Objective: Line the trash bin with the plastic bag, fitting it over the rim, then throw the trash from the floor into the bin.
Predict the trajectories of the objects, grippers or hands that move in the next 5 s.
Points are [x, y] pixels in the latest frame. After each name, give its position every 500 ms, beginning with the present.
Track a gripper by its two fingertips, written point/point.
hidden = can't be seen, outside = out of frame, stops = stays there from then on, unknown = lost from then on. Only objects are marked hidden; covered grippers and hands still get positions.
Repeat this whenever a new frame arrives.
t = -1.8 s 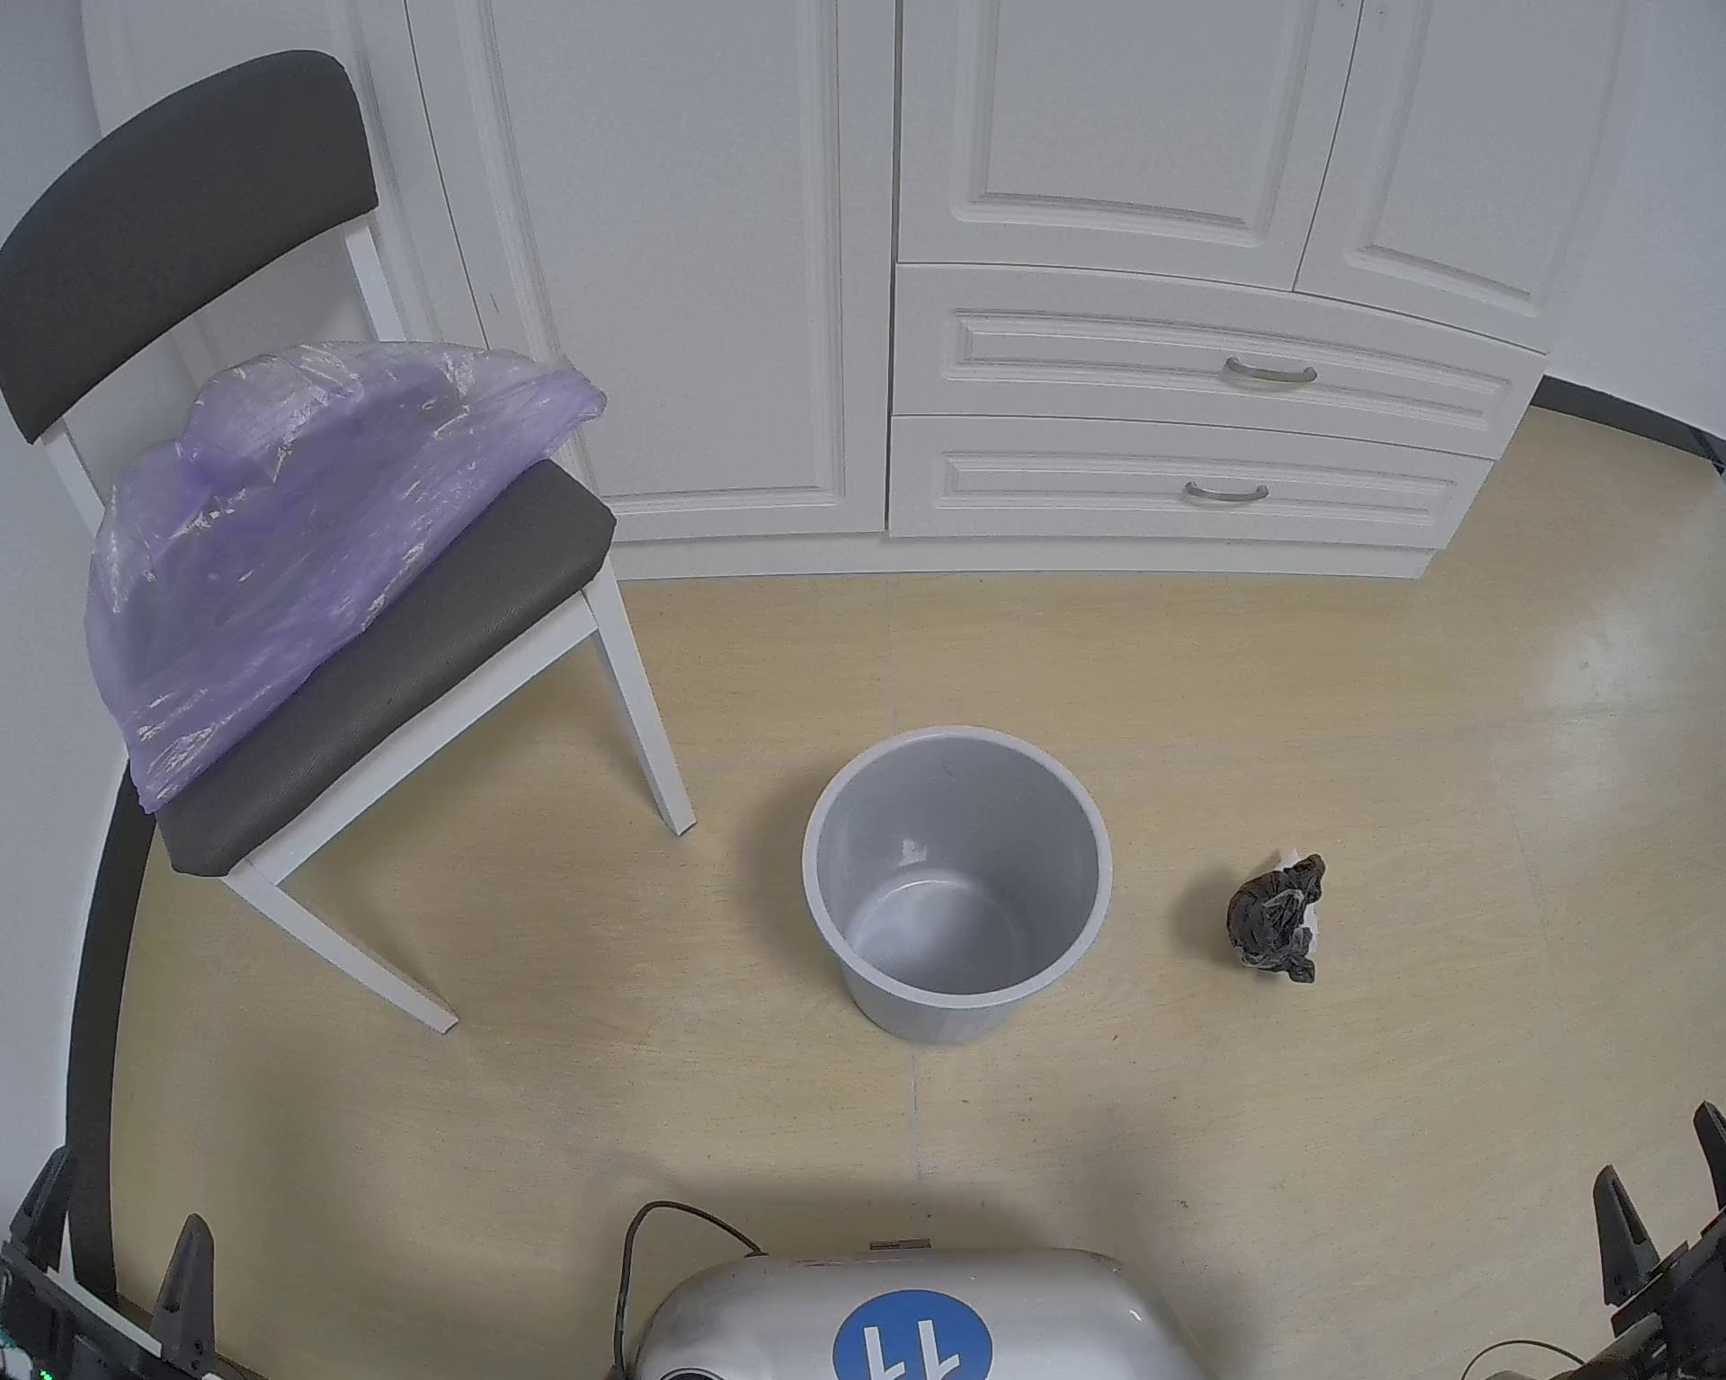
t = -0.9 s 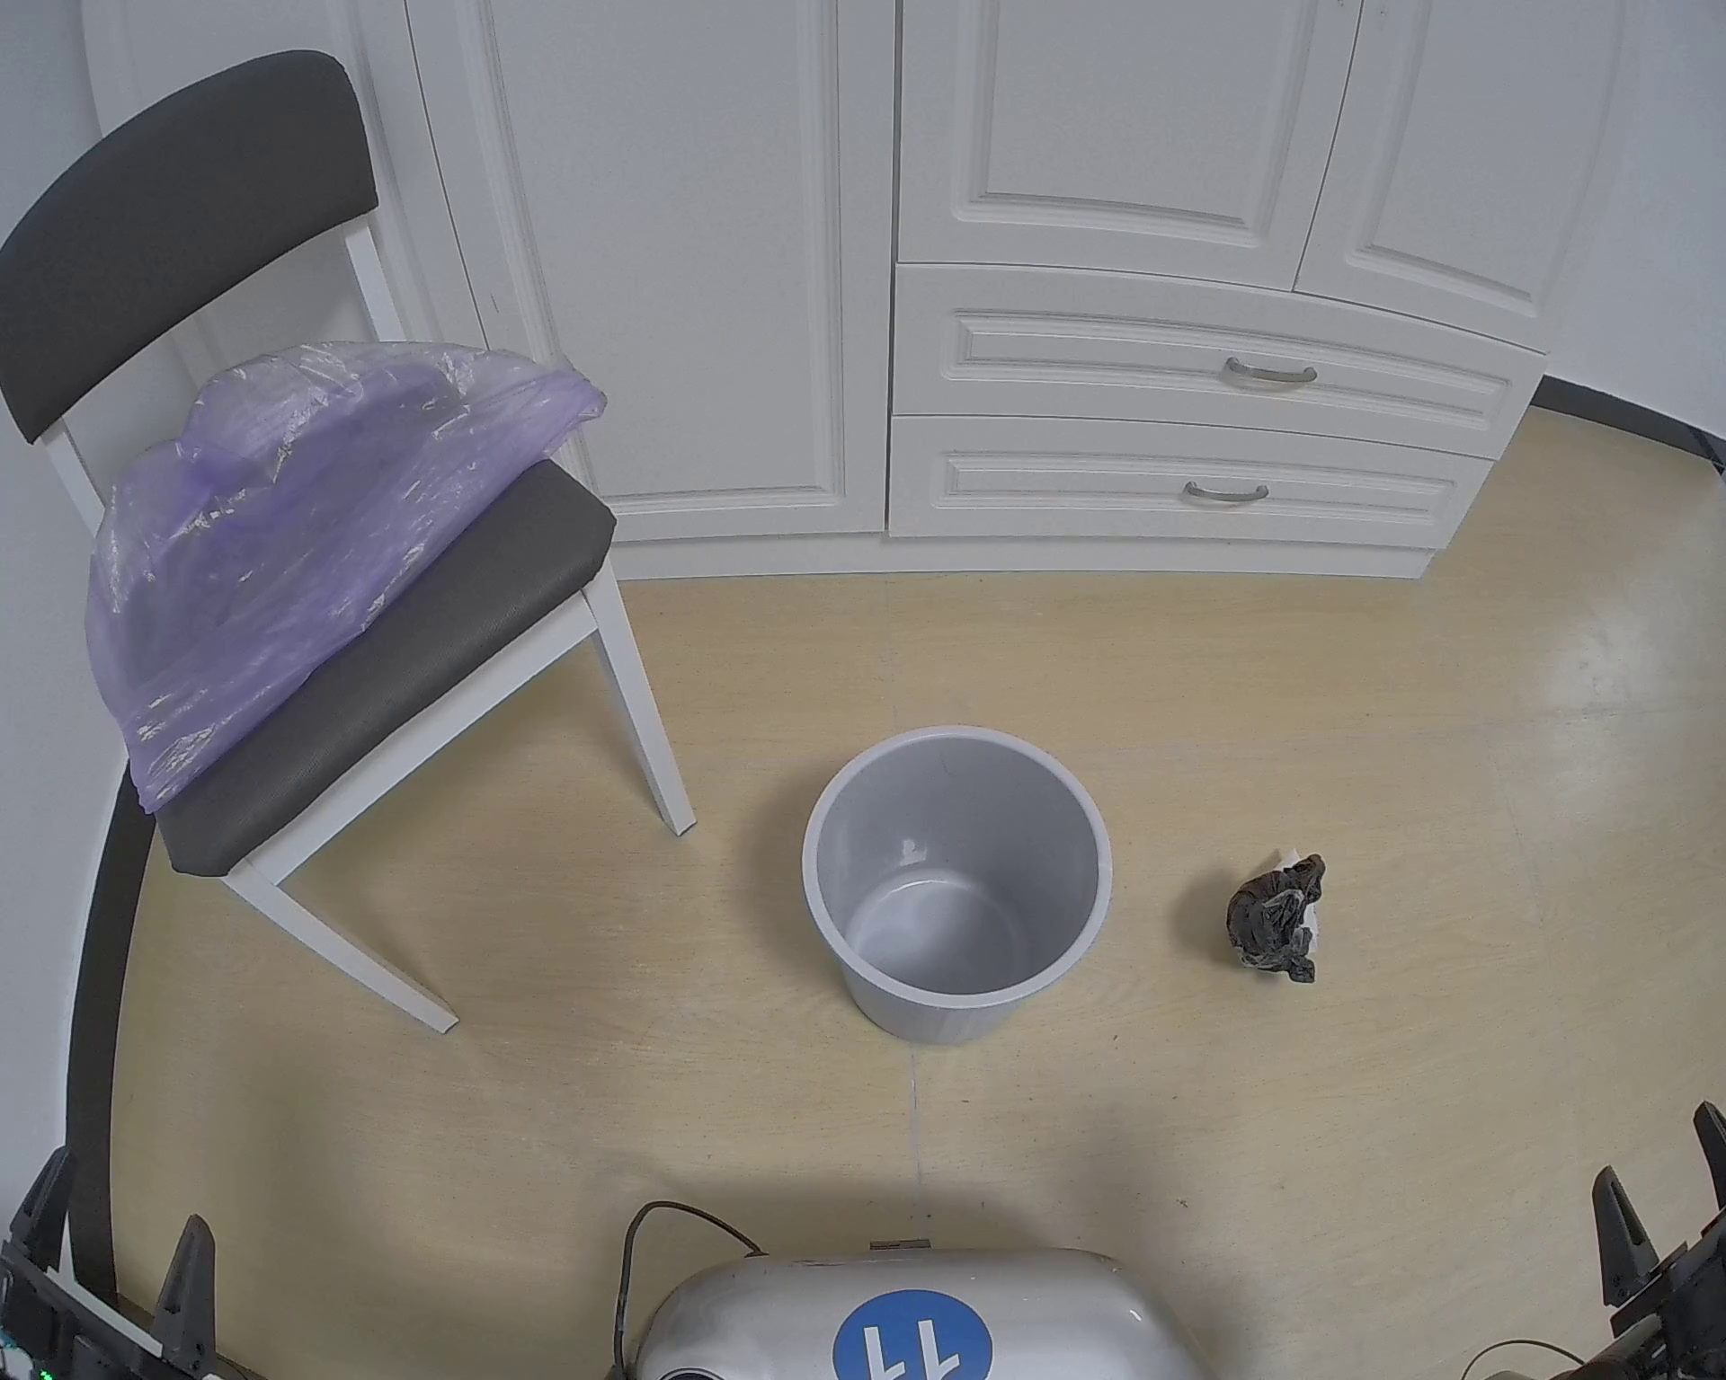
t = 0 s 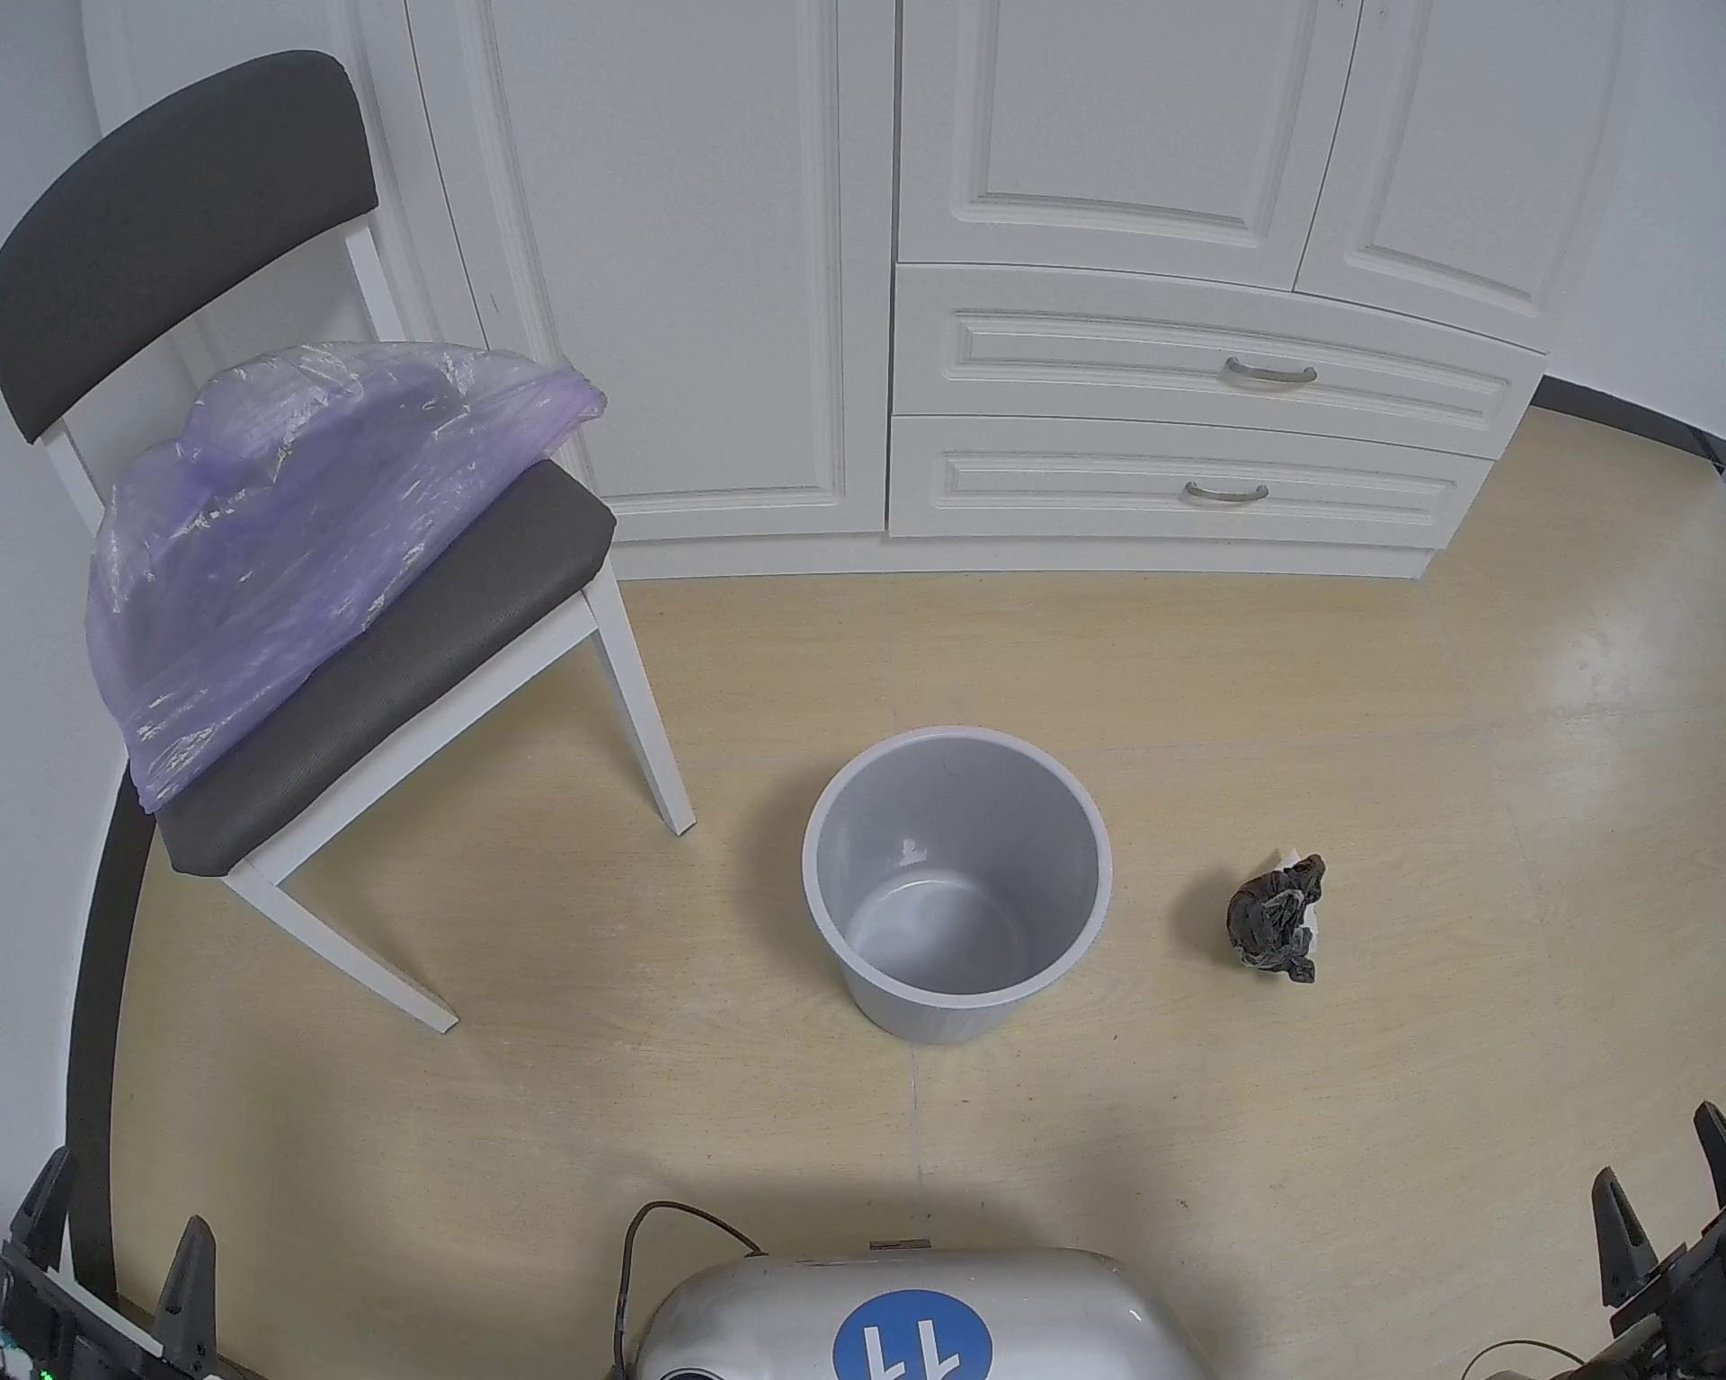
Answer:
robot's left gripper: [77, 1160]/[204, 1226] [77, 1160]/[204, 1226] [75, 1162]/[195, 1219] [35, 1123]/[145, 1178] outside/[102, 1121] outside/[103, 855] [46, 736]/[167, 784] [85, 698]/[201, 757] [65, 683]/[177, 743] [39, 652]/[153, 708] [44, 668]/[158, 720]
robot's right gripper: [1605, 1175]/[1700, 1113] [1605, 1175]/[1700, 1113] [1607, 1173]/[1700, 1113] [1611, 1168]/[1703, 1109] [1707, 1023]/outside [1669, 771]/outside [1611, 755]/[1690, 745] [1593, 758]/[1674, 748] stops

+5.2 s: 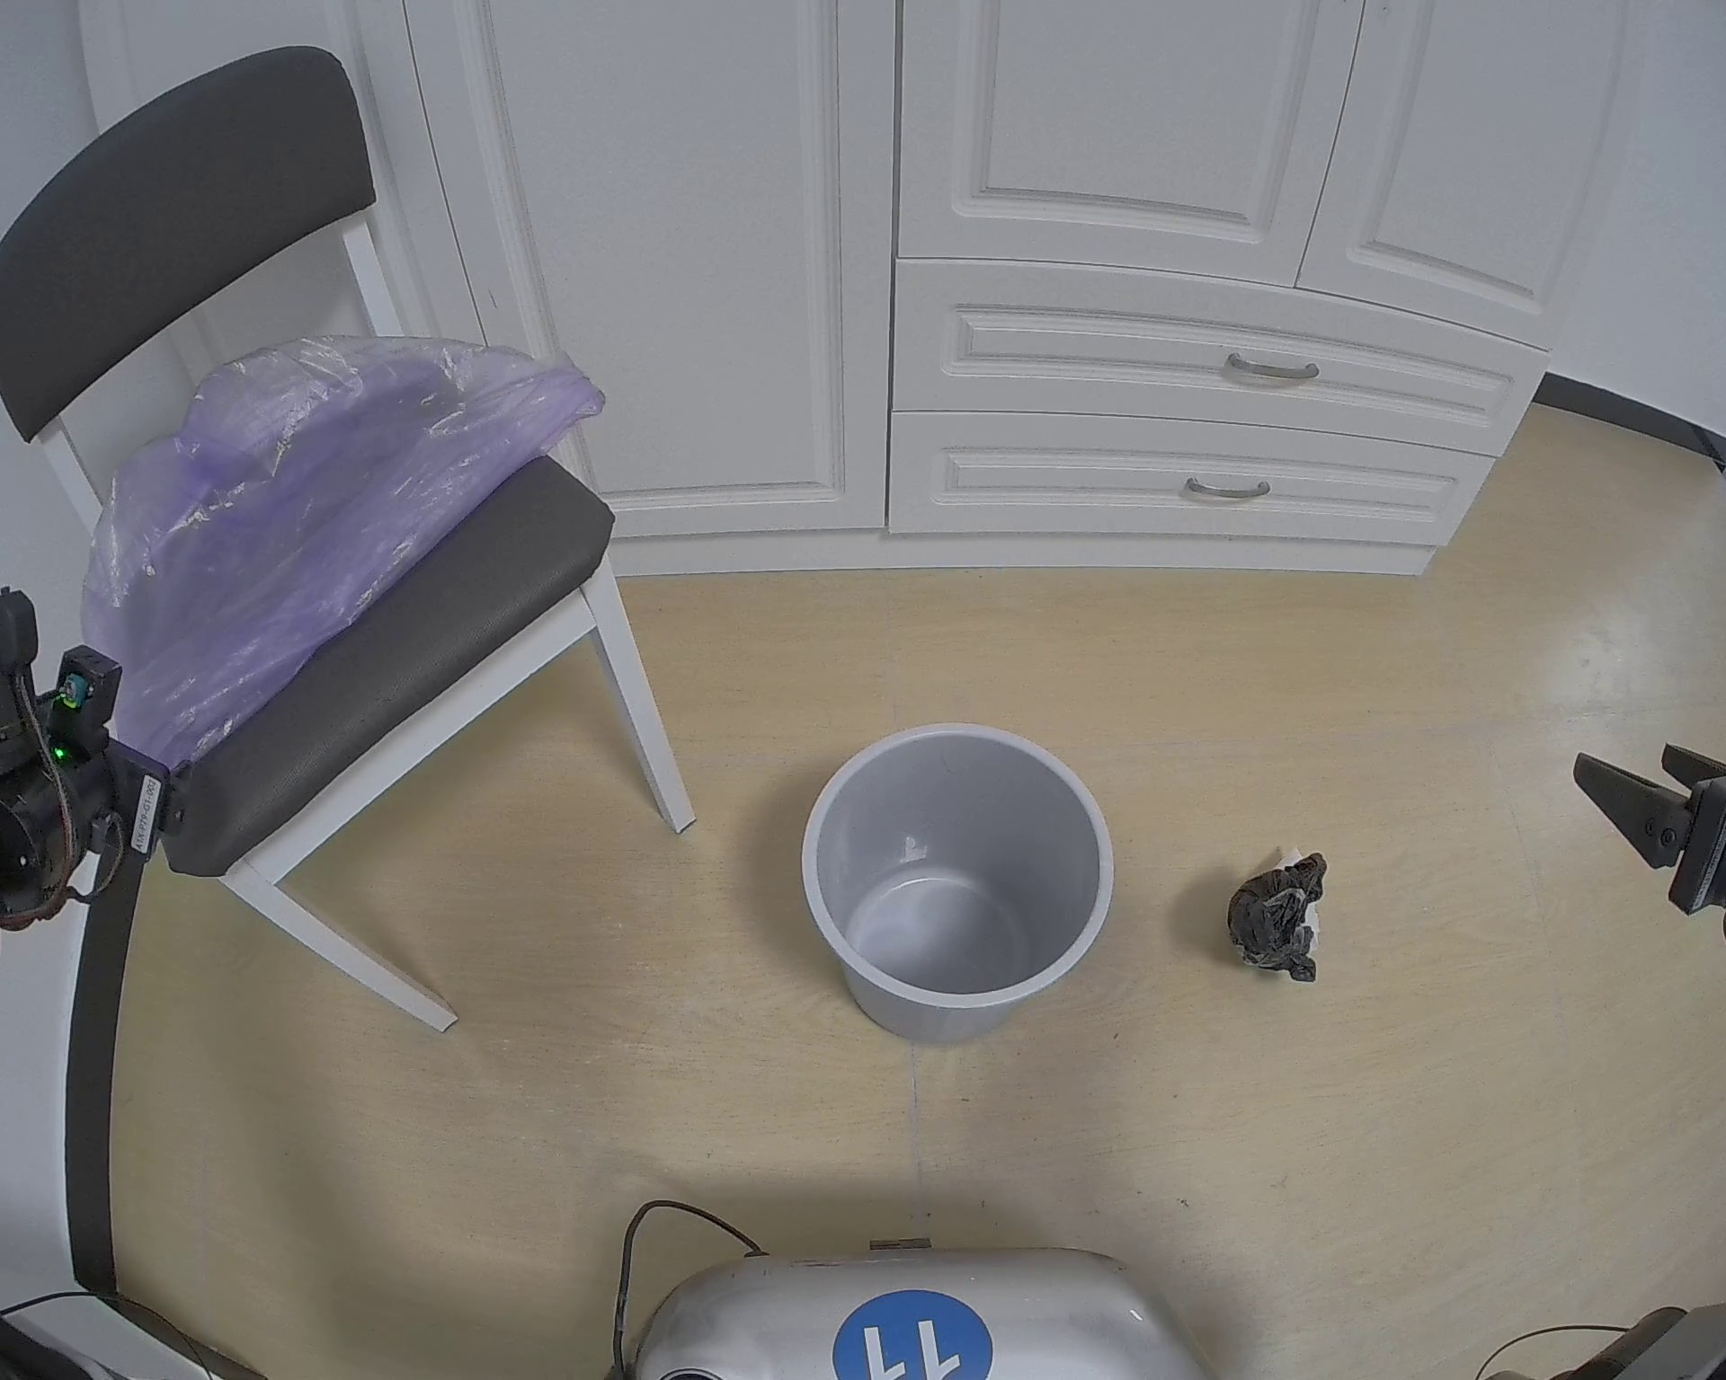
purple plastic bag: [302, 517] [304, 516] [307, 515] [306, 516] [304, 520] [303, 526] [318, 536] [365, 554] [432, 568] [493, 566] [539, 641]
robot's left gripper: [71, 716]/[186, 776] [65, 703]/[176, 760] [53, 650]/[162, 698] [62, 687]/[170, 740] [69, 706]/[171, 753] [128, 737]/[134, 740] [178, 719]/[185, 722] [281, 677]/[290, 680] [400, 678]/[410, 681] [498, 645]/[509, 648] [571, 743]/[581, 747]
robot's right gripper: [1583, 765]/[1666, 756] [1582, 768]/[1665, 759] [1583, 767]/[1666, 758] [1583, 768]/[1666, 759] [1579, 777]/[1663, 766] [1574, 786]/[1658, 772] [1570, 802]/[1655, 782] [1574, 809]/[1662, 780] [1568, 825]/[1658, 788] [1573, 805]/[1663, 771] [1556, 818]/[1648, 782]

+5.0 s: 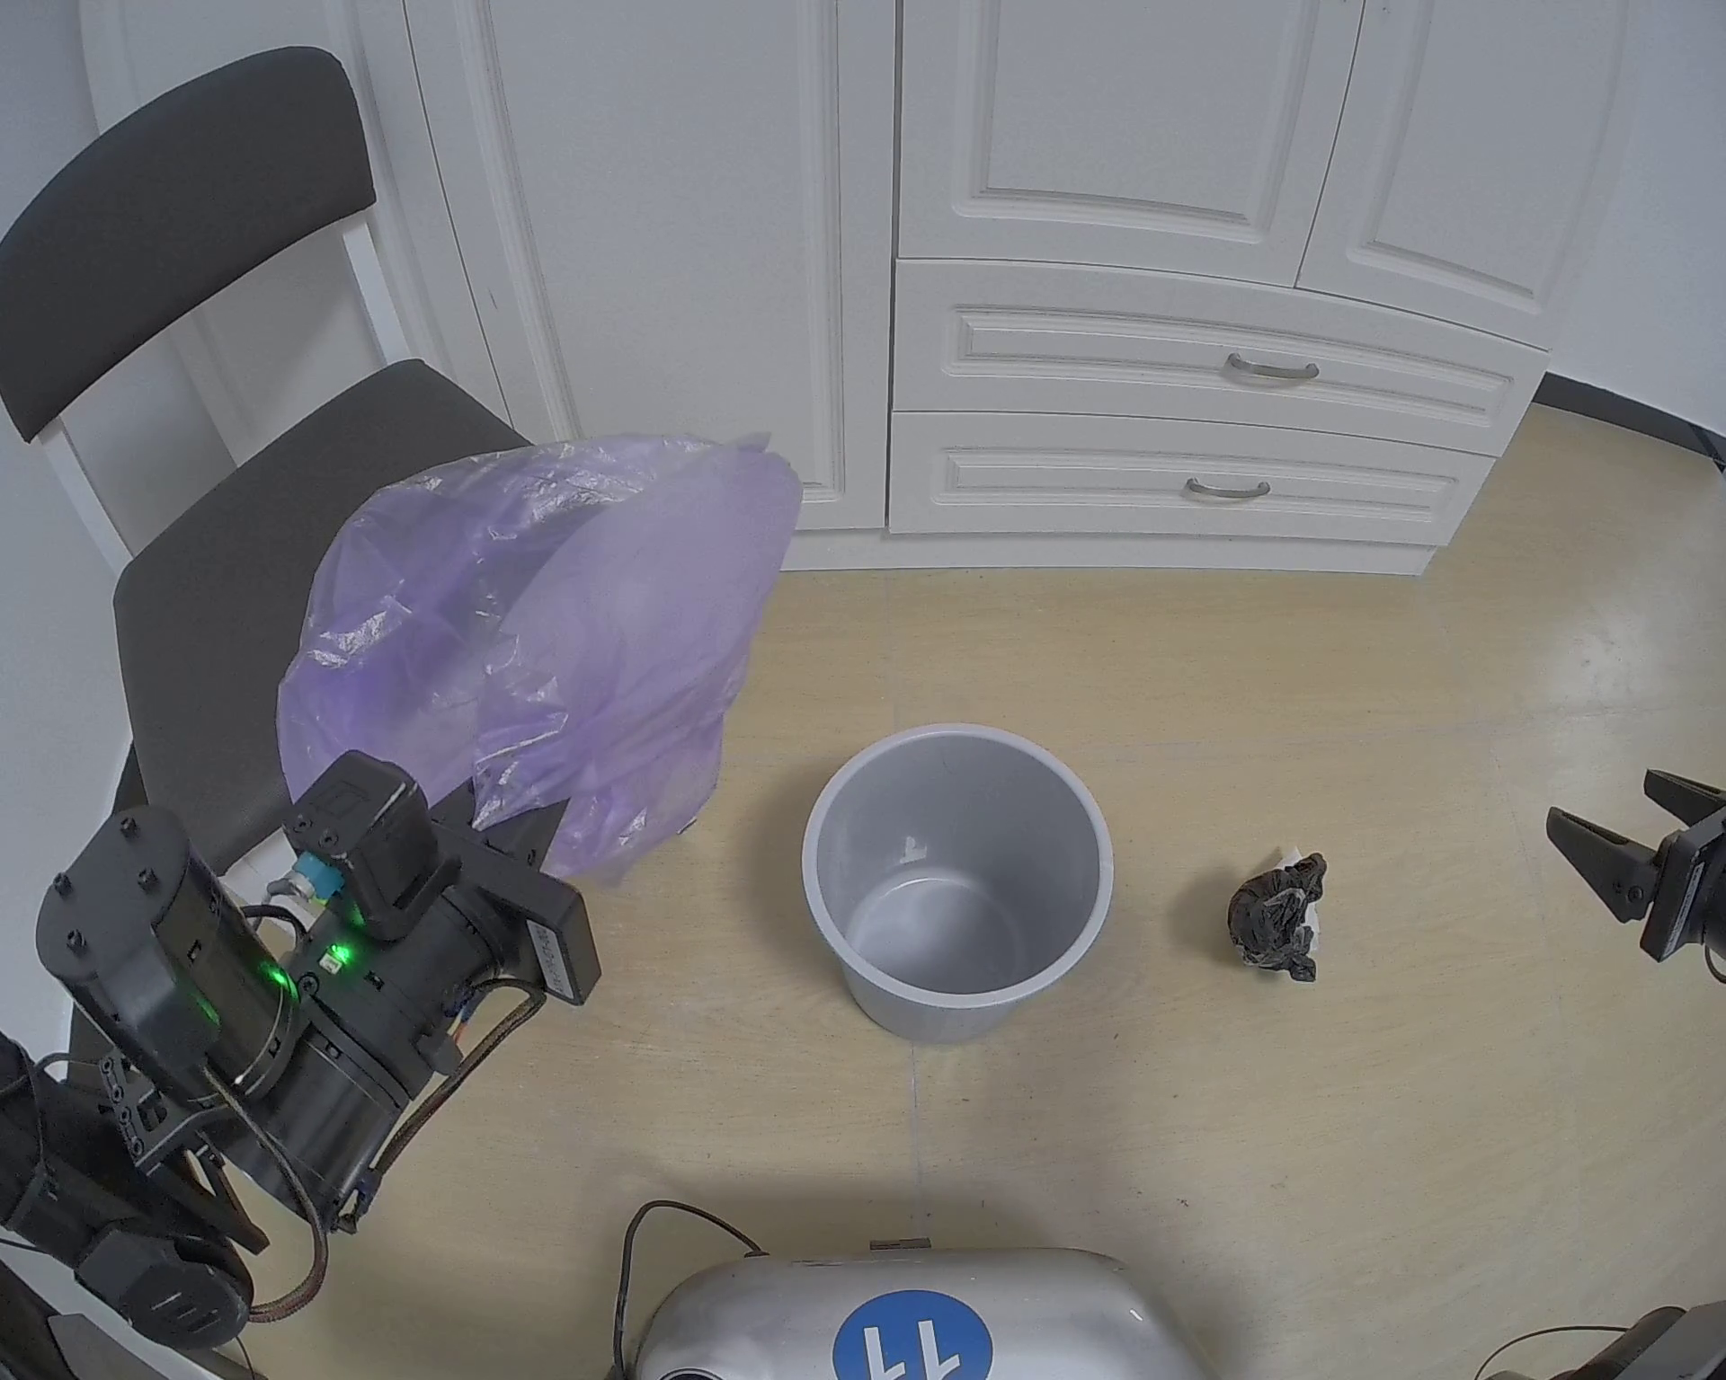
purple plastic bag: [539, 641] [572, 666] [572, 666] [572, 666] [572, 666] [585, 655] [592, 654] [628, 656] [666, 674] [747, 733] [844, 895]
robot's left gripper: [571, 743]/[581, 747] [578, 740]/[589, 744] [575, 735]/[586, 740] [576, 734]/[587, 739] [576, 735]/[588, 740] [588, 714]/[600, 719] [591, 714]/[603, 719] [598, 701]/[610, 705] [619, 696]/[632, 701] [655, 717]/[668, 724] [746, 945]/[757, 960]
robot's right gripper: [1556, 818]/[1648, 782] [1549, 819]/[1641, 783] [1533, 811]/[1626, 776] [1525, 820]/[1620, 781] [1521, 835]/[1616, 792] [1502, 827]/[1596, 773] [1443, 753]/[1538, 708] [1404, 742]/[1496, 712] [1353, 814]/[1453, 765] [1296, 813]/[1401, 778] [1275, 806]/[1381, 784]

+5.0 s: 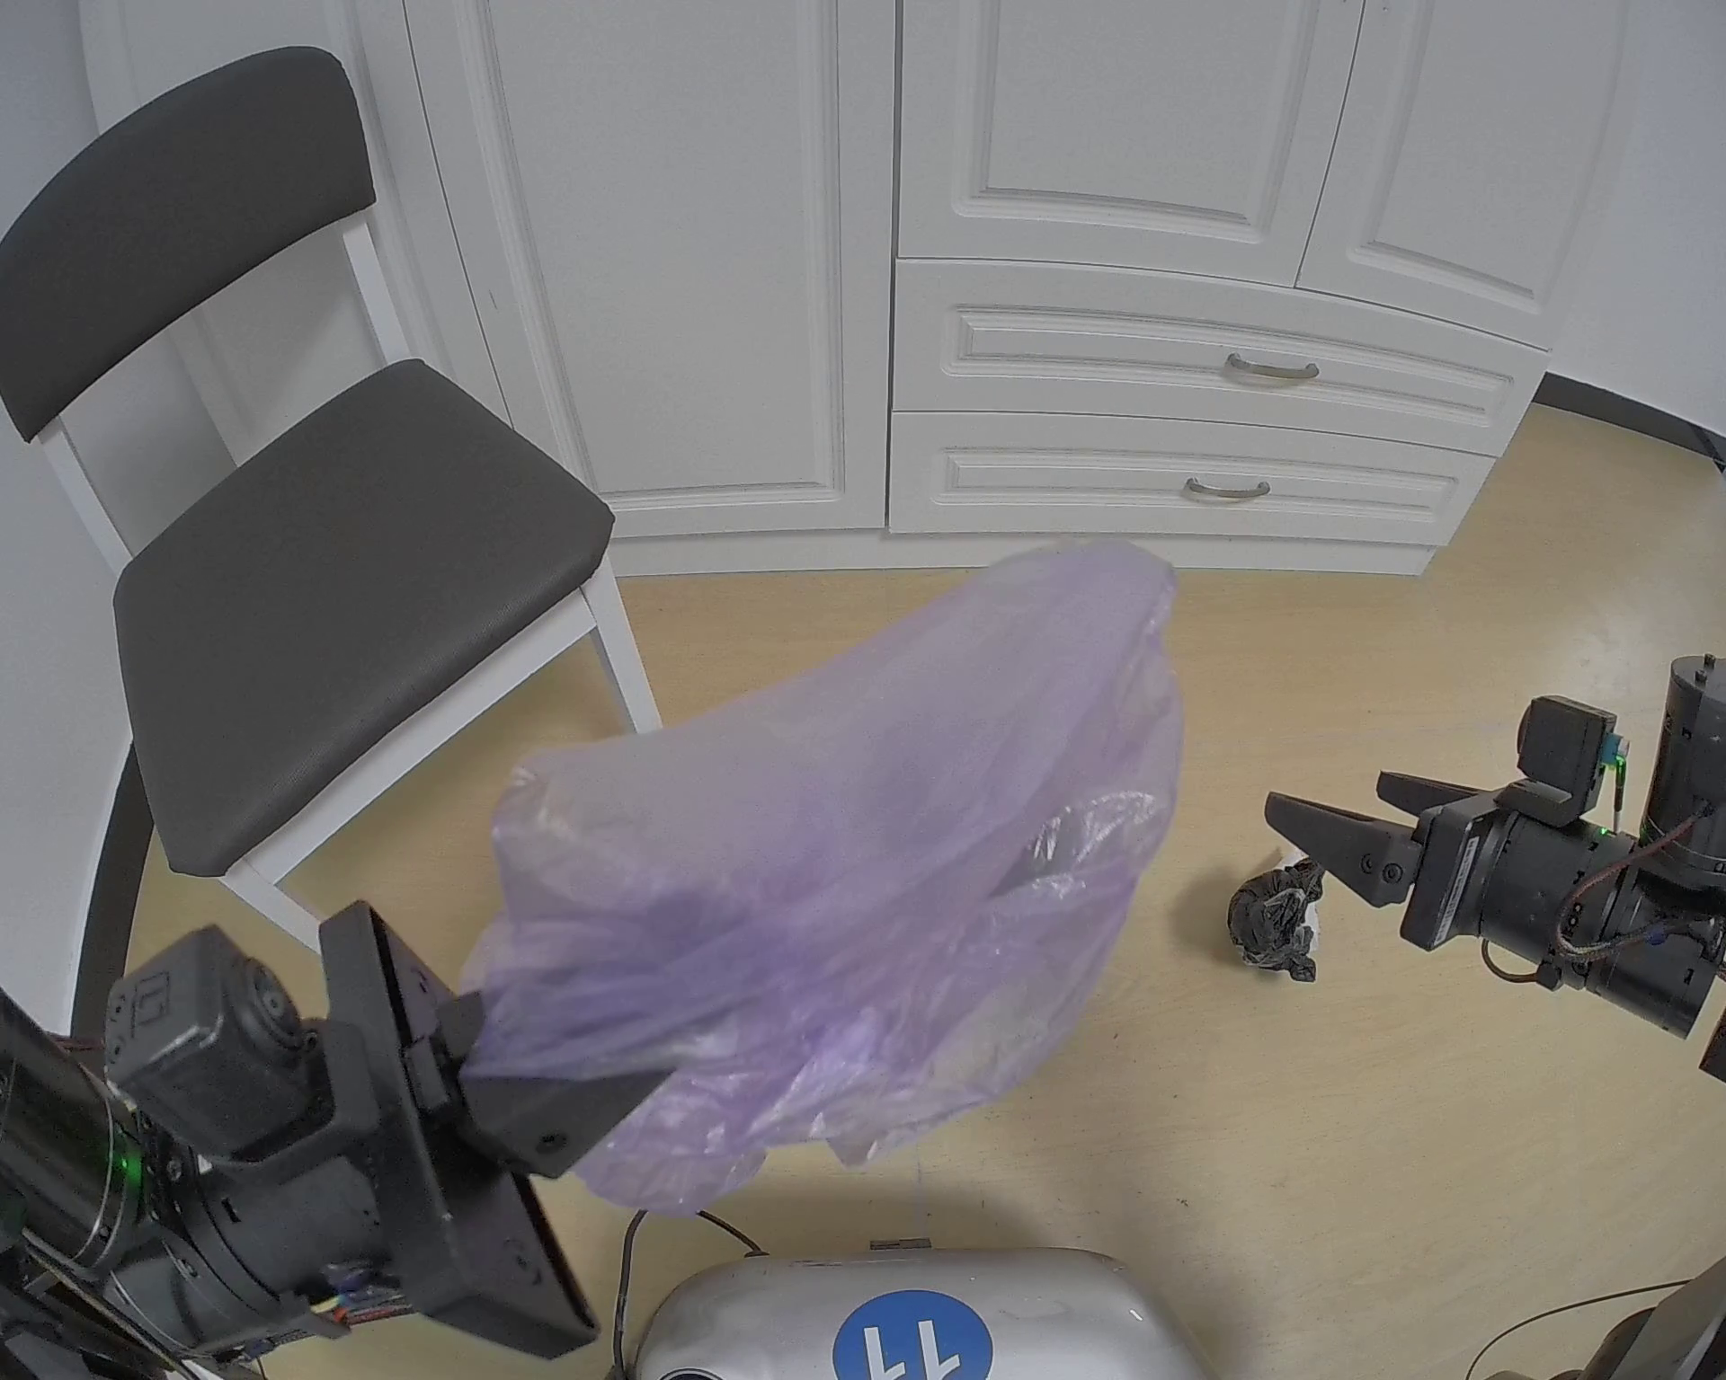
purple plastic bag: [844, 895] [813, 1005] [761, 1074] [764, 1125] [782, 1172] [850, 1095] [917, 1017] [974, 955] [1016, 918] [1039, 909] [1059, 902]
robot's left gripper: [746, 945]/[757, 960] [641, 1098]/[648, 1120] [561, 1074]/[565, 1099] [442, 1261]/[438, 1293] outside [522, 1357]/outside [690, 1038]/[695, 1055] [730, 872]/[739, 882] [756, 823]/[767, 828] [746, 804]/[758, 809] [724, 782]/[736, 785]
robot's right gripper: [1275, 806]/[1381, 784] [1266, 827]/[1373, 803] [1221, 951]/[1323, 900] [1209, 958]/[1291, 920] [1212, 942]/[1294, 904] [1272, 923]/[1276, 921] [1313, 836]/[1318, 835] [1331, 792]/[1336, 792] [1350, 754]/[1355, 754] [1360, 748]/[1365, 748] [1423, 754]/[1428, 754]

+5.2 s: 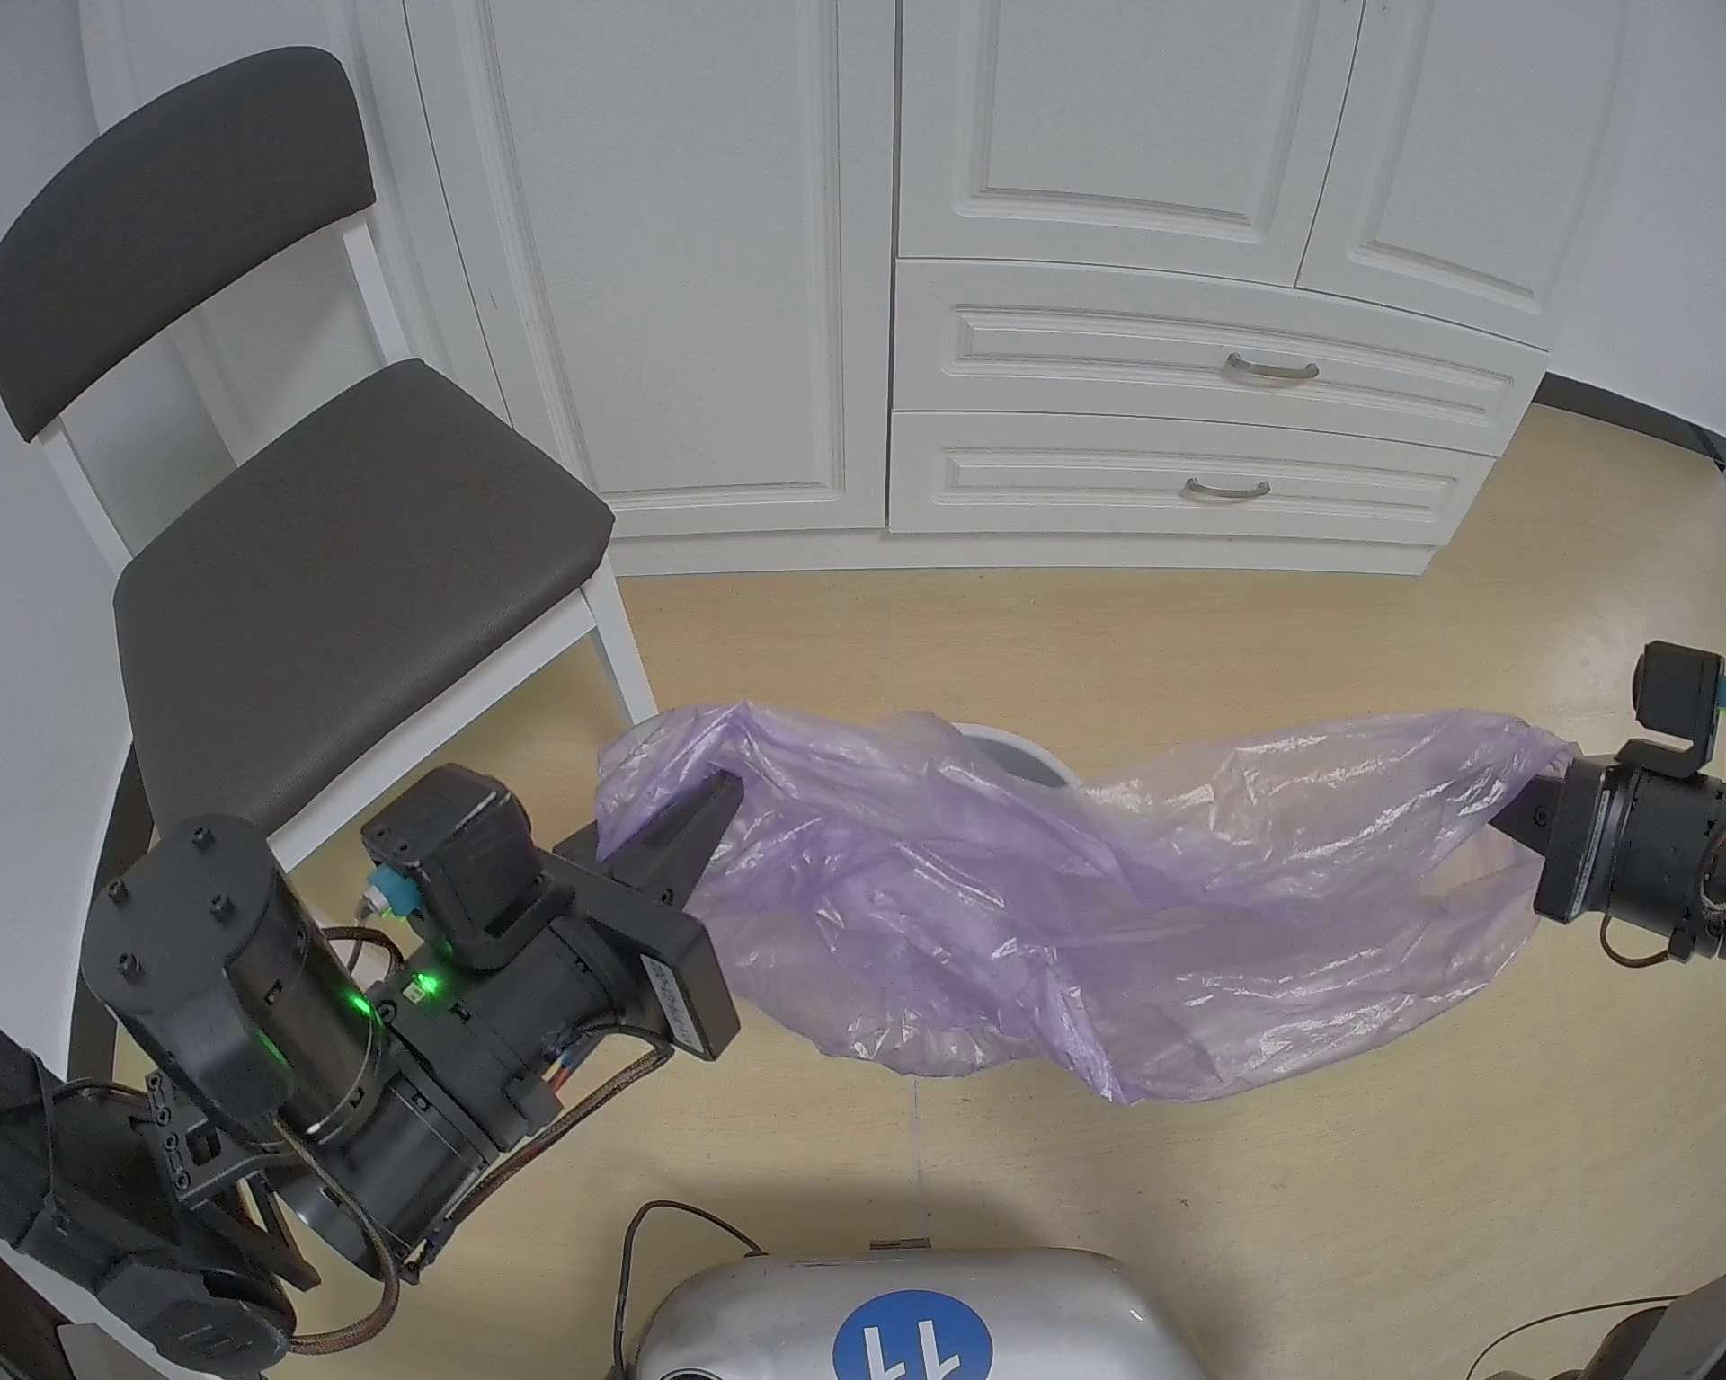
purple plastic bag: [1068, 898] [1080, 882] [1093, 866] [1094, 856] [1081, 853] [1073, 851] [1065, 848] [1060, 855] [1057, 877] [1046, 892] [1044, 894]
robot's left gripper: [725, 781]/[736, 785] [702, 764]/[713, 767] [703, 751]/[714, 754] [683, 726]/[693, 727] [687, 722]/[697, 723] [679, 716]/[689, 717] [685, 727]/[696, 727] [692, 735]/[702, 736] [678, 751]/[689, 752] [659, 754]/[669, 756] [647, 745]/[657, 747]
robot's right gripper: [1437, 779]/[1442, 778] [1471, 807]/[1475, 805] [1469, 815]/[1473, 813] [1461, 822]/[1465, 820] [1448, 825]/[1454, 823] [1439, 827]/[1445, 825] [1429, 809]/[1435, 806] [1415, 840]/[1422, 837] [1430, 839]/[1437, 836] [1443, 843]/[1450, 840] [1446, 849]/[1452, 845]

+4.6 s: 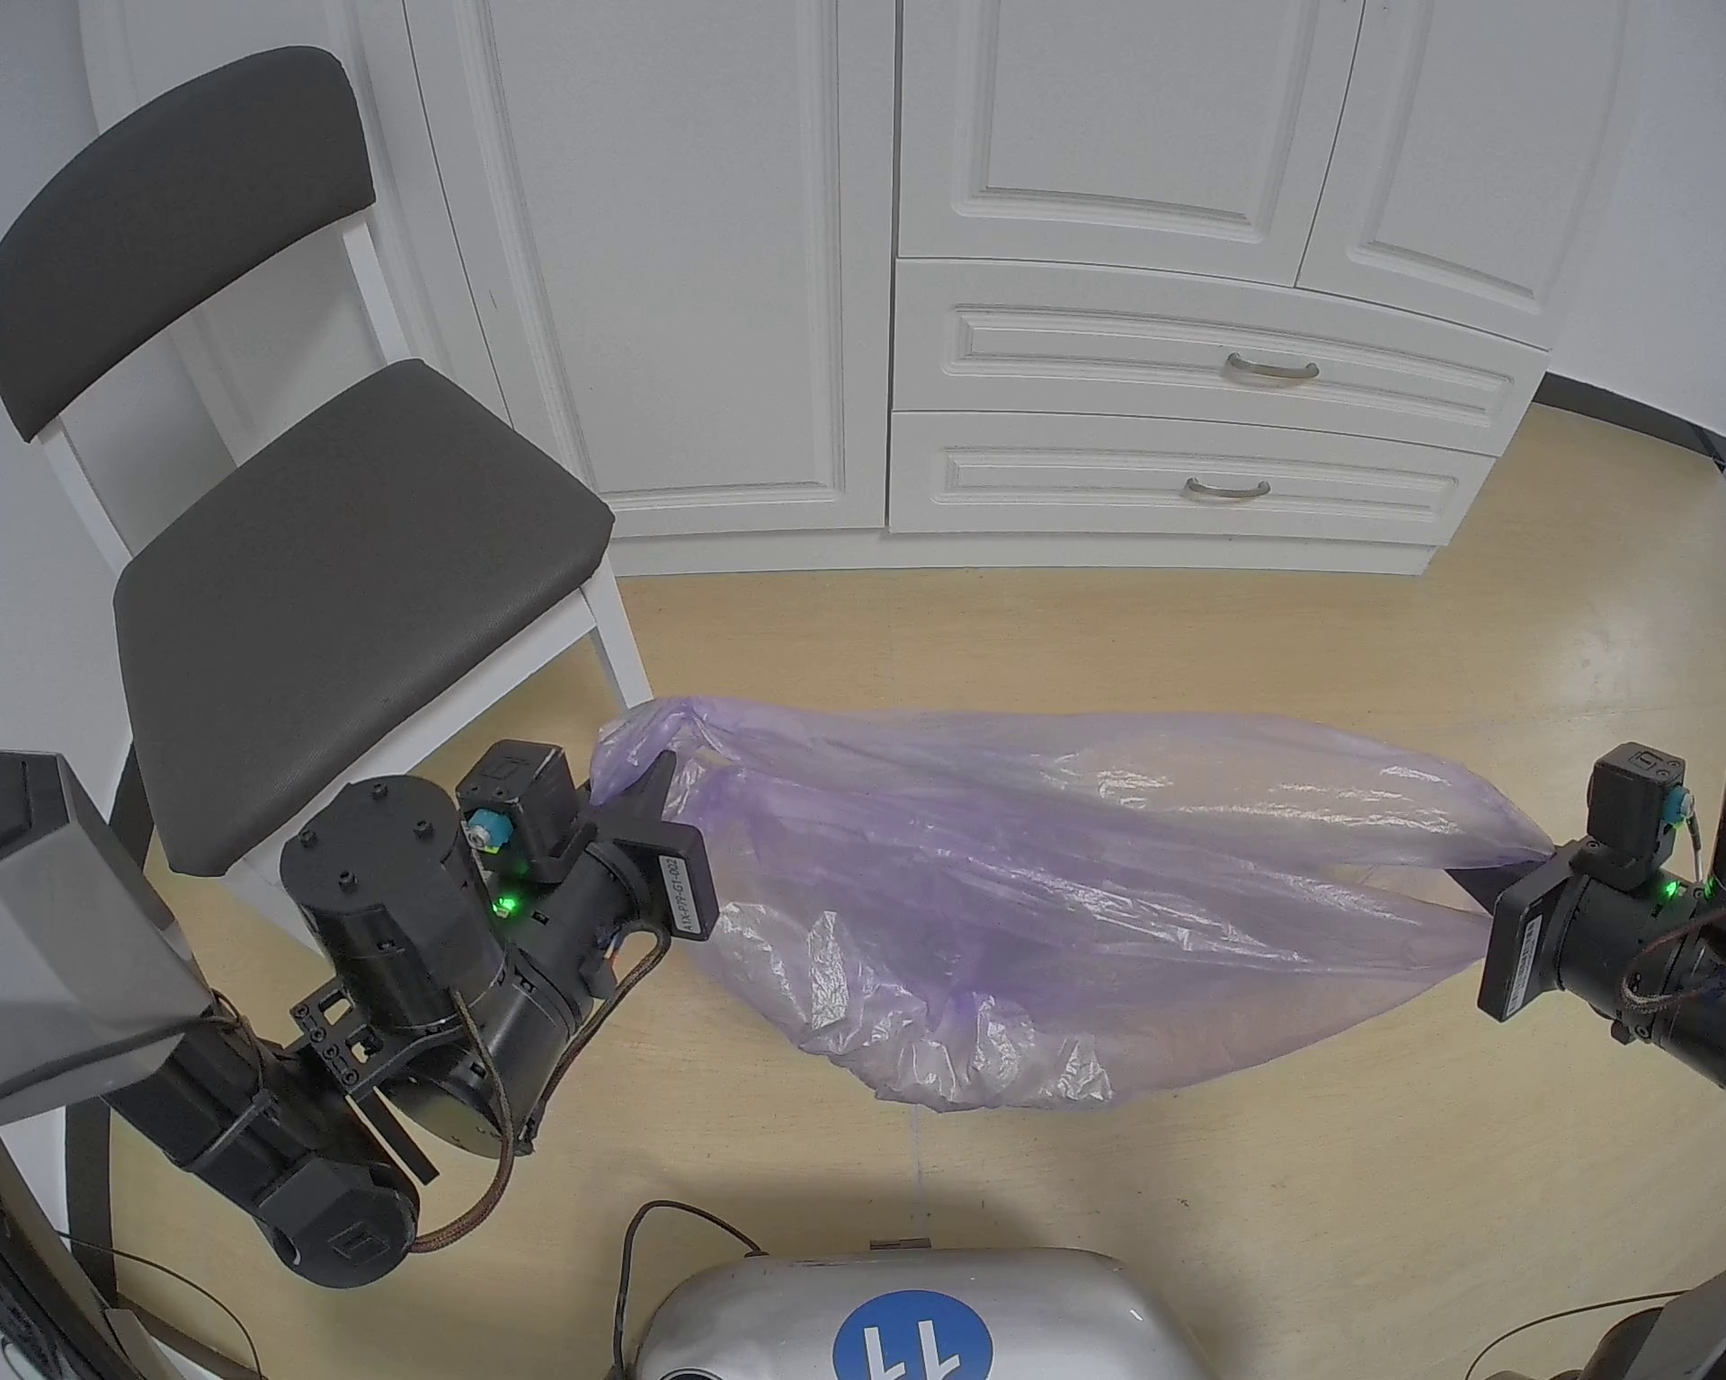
purple plastic bag: [1046, 892] [1044, 895] [1046, 889] [1056, 886] [1065, 883] [1072, 868] [1073, 854] [1073, 850] stops
robot's left gripper: [658, 755]/[668, 756] [648, 748]/[658, 749] [653, 753]/[663, 755] [676, 760]/[686, 762] [733, 767]/[743, 769] [769, 745]/[781, 747] [789, 714]/[800, 715] [813, 722]/[824, 723] [826, 718]/[837, 719] [830, 713]/[841, 714] [847, 712]/[859, 712]
robot's right gripper: [1443, 845]/[1450, 842] [1446, 849]/[1453, 846] [1446, 849]/[1452, 846] [1440, 853]/[1447, 849] [1426, 845]/[1433, 841] [1396, 799]/[1402, 796] [1363, 806]/[1370, 804] [1338, 798]/[1345, 796] [1314, 797]/[1321, 794] [1291, 774]/[1298, 773] [1265, 798]/[1273, 796]

